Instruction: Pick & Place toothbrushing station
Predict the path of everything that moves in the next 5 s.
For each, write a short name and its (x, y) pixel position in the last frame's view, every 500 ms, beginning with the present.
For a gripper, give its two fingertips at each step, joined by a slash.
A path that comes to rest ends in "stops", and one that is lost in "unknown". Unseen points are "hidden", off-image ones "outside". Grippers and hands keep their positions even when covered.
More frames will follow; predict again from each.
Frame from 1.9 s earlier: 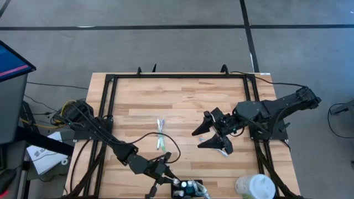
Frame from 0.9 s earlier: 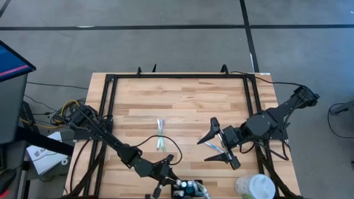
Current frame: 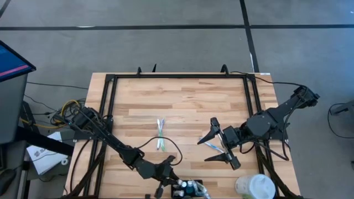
robot's left gripper: (182, 184)/(182, 184) (181, 182)/(181, 183) (182, 181)/(181, 182) (182, 178)/(180, 184) (181, 179)/(180, 186) (179, 176)/(177, 186) (176, 176)/(174, 187) (169, 173)/(168, 184) (167, 169)/(166, 178) (170, 163)/(171, 169) (172, 161)/(172, 166)
robot's right gripper: (204, 161)/(198, 145) (204, 161)/(198, 145) (204, 161)/(198, 145) (204, 161)/(198, 145) (209, 169)/(201, 154) (210, 170)/(201, 155) (209, 169)/(201, 155) (204, 161)/(198, 148) (202, 157)/(196, 144) stops

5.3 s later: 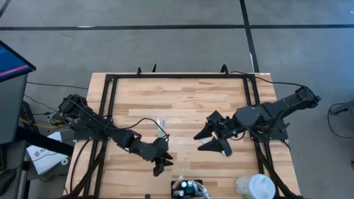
green toothbrush: (160, 135) (160, 135) (160, 135) (160, 135) (160, 135) (160, 135) (160, 135) (164, 137) (168, 139) (169, 141) (170, 143)
purple toothbrush: (160, 134) (160, 134) (160, 134) (160, 134) (160, 134) (160, 134) (161, 134) (164, 136) (167, 138) (169, 139) (170, 139)
robot's left gripper: (173, 159)/(173, 164) (173, 158)/(174, 163) (173, 158)/(174, 162) (173, 158)/(174, 162) (161, 151)/(164, 154) (153, 136)/(157, 138) (149, 131)/(153, 133) (155, 129)/(159, 131) (169, 135)/(172, 137) (167, 135)/(170, 137) (166, 133)/(171, 135)
robot's right gripper: (198, 150)/(194, 140) (196, 144)/(196, 136) (196, 141)/(197, 133) (196, 141)/(198, 133) (197, 141)/(199, 133) (196, 137)/(199, 129) stops

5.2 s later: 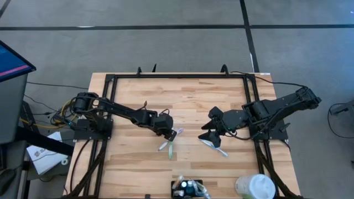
green toothbrush: (171, 143) (171, 143) (171, 143) (169, 143) (166, 139) (166, 138) (171, 133) (176, 129) (177, 131) (177, 135) (176, 137)
robot's left gripper: (166, 133)/(171, 136) (170, 133)/(175, 136) (170, 132)/(175, 135) (167, 133)/(172, 136) (167, 132)/(169, 134) (169, 135)/(169, 135) (175, 126)/(175, 126) (179, 120)/(179, 120) (180, 123)/(180, 123) (179, 126)/(179, 126) (177, 129)/(177, 129)
robot's right gripper: (198, 137)/(202, 129) (199, 137)/(203, 129) (199, 137)/(203, 129) (199, 137)/(202, 129) (198, 135)/(202, 128) (199, 136)/(202, 128) (196, 135)/(199, 128) (192, 136)/(193, 128) (191, 139)/(191, 129) (176, 147)/(175, 138) (172, 147)/(170, 137)

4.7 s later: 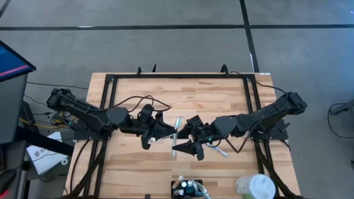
green toothbrush: (176, 137) (176, 137) (176, 137) (175, 138) (175, 139) (174, 141) (175, 141) (182, 144) (195, 157) (208, 171) (213, 175)
robot's left gripper: (178, 129)/(178, 129) (178, 129)/(177, 129) (177, 130)/(177, 131) (177, 131)/(177, 131) (176, 135)/(176, 135) (176, 134)/(176, 134) (176, 135)/(176, 136) (166, 130)/(161, 136) (170, 137)/(166, 144) (173, 124)/(173, 130) (171, 120)/(172, 125)
robot's right gripper: (172, 148)/(171, 138) (172, 148)/(170, 138) (172, 146)/(170, 139) (172, 144)/(170, 139) (171, 141)/(170, 137) (171, 141)/(170, 137) (170, 138)/(170, 137) (176, 140)/(176, 140) (191, 157)/(191, 156) (204, 175)/(204, 174) (212, 178)/(212, 177)

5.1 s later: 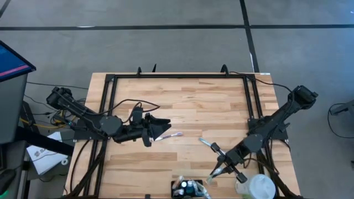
green toothbrush: (213, 176) (209, 177) (204, 179) (200, 181) (198, 182) stops
robot's right gripper: (212, 177)/(211, 176) (210, 175)/(209, 174) (203, 180)/(202, 179) (198, 182)/(197, 181) (196, 184)/(195, 184) (195, 181)/(194, 181) (196, 183)/(195, 183) (197, 187)/(196, 187) (194, 185)/(193, 184) stops

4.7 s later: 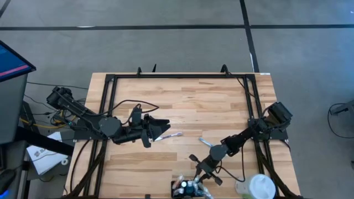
robot's left gripper: (170, 121)/(171, 125) (170, 120)/(171, 125) (170, 120)/(171, 125) (170, 120)/(171, 124) (169, 118)/(171, 123) (167, 125)/(170, 128) (162, 131)/(163, 131) (157, 136)/(157, 136) (159, 131)/(159, 132) (168, 133)/(170, 139) (169, 131)/(171, 140)
robot's right gripper: (194, 185)/(193, 184) (196, 187)/(192, 182) (198, 189)/(192, 181) (205, 182)/(199, 173) (208, 162)/(204, 153) (205, 148)/(204, 146) (198, 135)/(198, 135) (193, 108)/(193, 108) (189, 111)/(189, 111) (185, 118)/(185, 118) (185, 123)/(185, 122)

